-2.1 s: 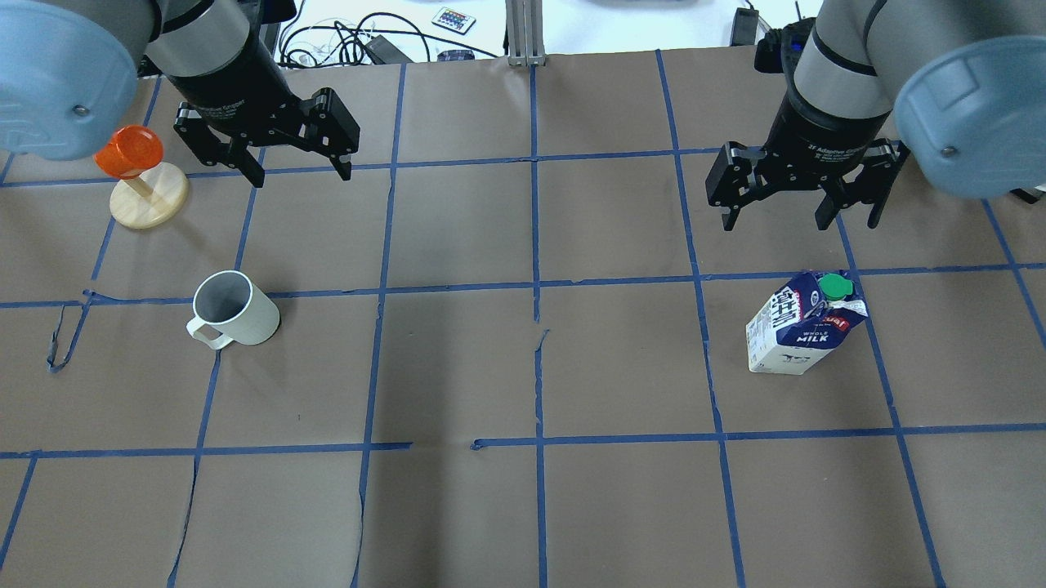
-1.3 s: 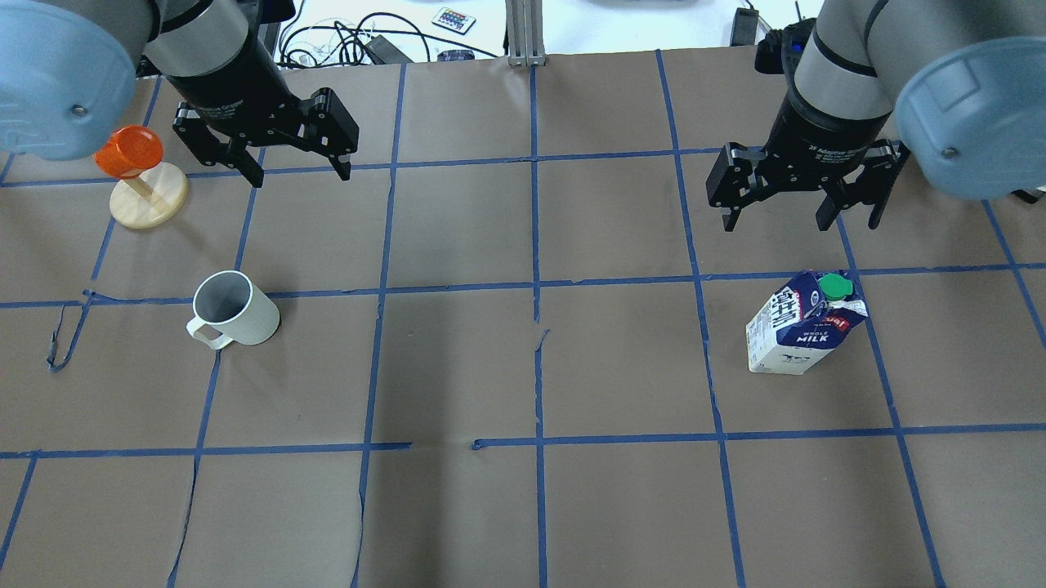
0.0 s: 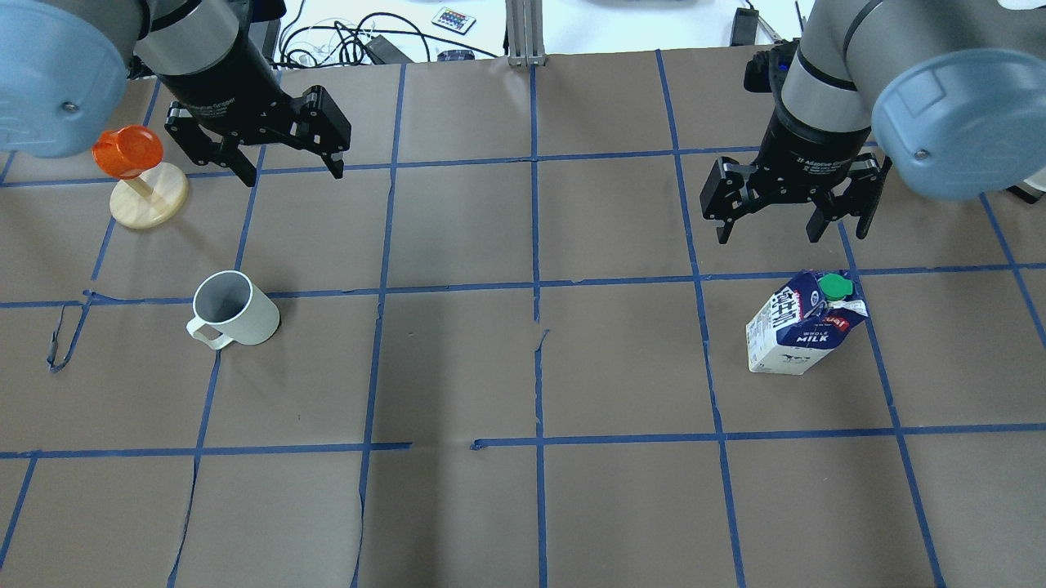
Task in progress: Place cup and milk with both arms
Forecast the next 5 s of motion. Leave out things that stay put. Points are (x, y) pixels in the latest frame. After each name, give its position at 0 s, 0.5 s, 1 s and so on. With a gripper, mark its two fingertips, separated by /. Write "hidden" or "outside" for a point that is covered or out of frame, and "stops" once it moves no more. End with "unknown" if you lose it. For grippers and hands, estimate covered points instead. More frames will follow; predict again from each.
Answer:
white mug: (235, 309) (235, 309) (235, 309) (235, 309) (235, 309) (235, 309) (235, 309) (235, 309) (229, 301) (286, 277) (398, 263)
robot's left gripper: (258, 180)/(337, 171) (257, 181)/(337, 172) (257, 183)/(336, 174) (256, 190)/(335, 182) (236, 192)/(312, 186) (228, 237)/(290, 238) (222, 306)/(280, 311) (242, 317)/(268, 320) (249, 297)/(252, 298) (301, 270)/(304, 270) (426, 236)/(429, 236)
robot's right gripper: (725, 236)/(808, 235) (724, 229)/(807, 228) (725, 232)/(808, 231) (725, 234)/(808, 233) (728, 236)/(810, 236) (748, 231)/(831, 230) (785, 220)/(872, 222) (794, 219)/(883, 221) (792, 239)/(878, 240) (801, 261)/(886, 264) (797, 279)/(880, 284)

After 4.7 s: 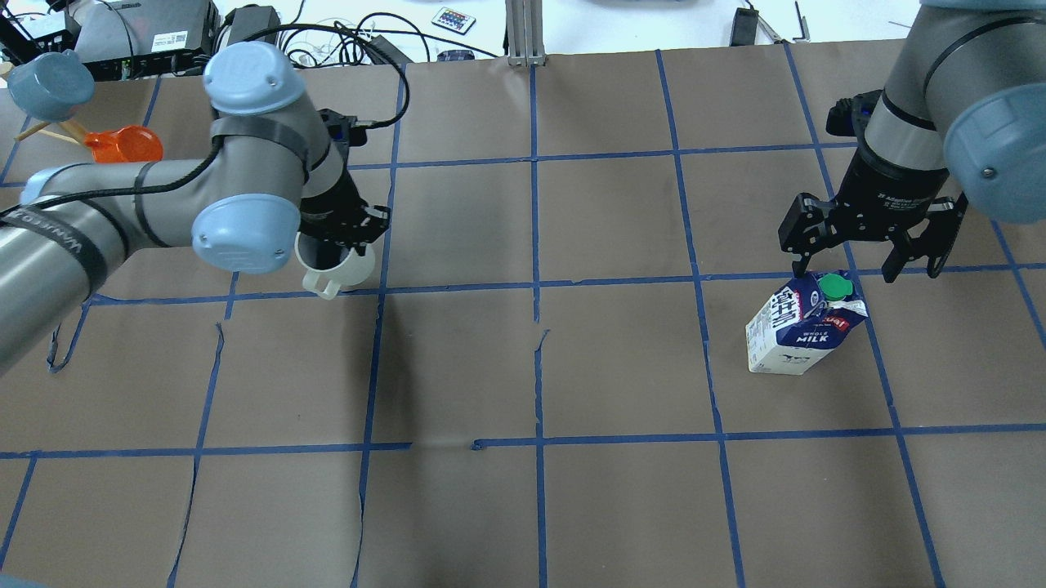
white mug: (335, 260) (458, 267) (510, 283) (532, 290) stops
blue and white milk carton: (804, 323) (804, 323) (804, 323) (806, 319) (810, 311) (808, 291) (745, 260) (675, 247) (630, 254) (599, 257) (597, 256)
robot's left gripper: (360, 249)/(363, 249) (481, 247)/(484, 246) (548, 280)/(551, 280) (542, 274)/(569, 272) (458, 211)/(519, 201) (355, 197)/(422, 192) (305, 197)/(383, 195) (283, 208)/(365, 204) (276, 190)/(358, 185) (266, 189)/(348, 183) (256, 188)/(338, 180)
robot's right gripper: (801, 271)/(884, 275) (796, 285)/(877, 290) (792, 296)/(872, 300) (795, 302)/(872, 305) (804, 302)/(849, 301) (813, 270)/(840, 269) (765, 231)/(790, 232) (657, 220)/(681, 222) (604, 232)/(627, 233) (593, 237)/(617, 237) (576, 216)/(631, 217)

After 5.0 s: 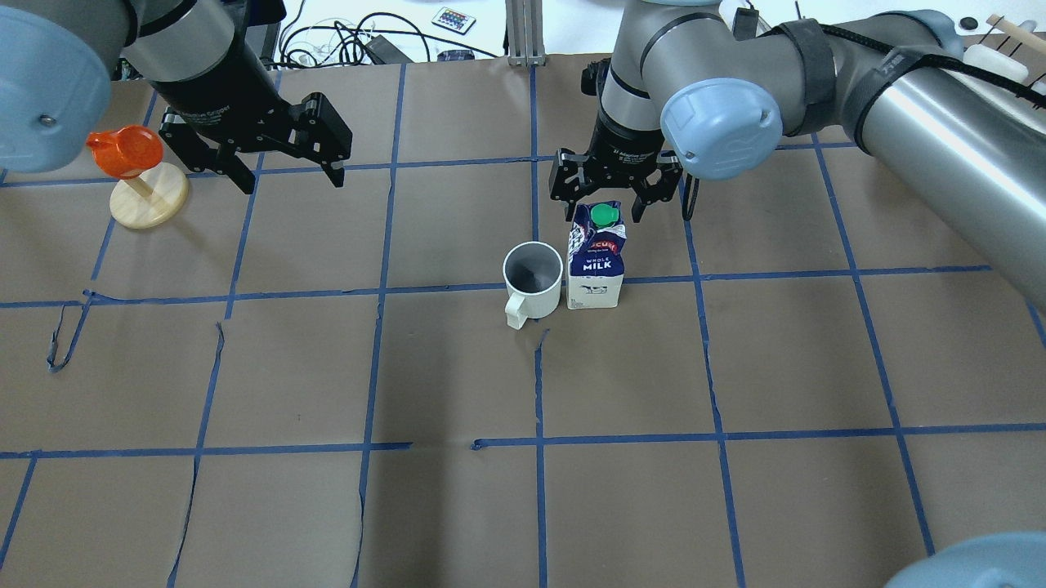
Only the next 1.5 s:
robot's right gripper: (575, 214)/(633, 216) (610, 178)/(682, 182) (689, 174)/(771, 170) (714, 176)/(799, 172)

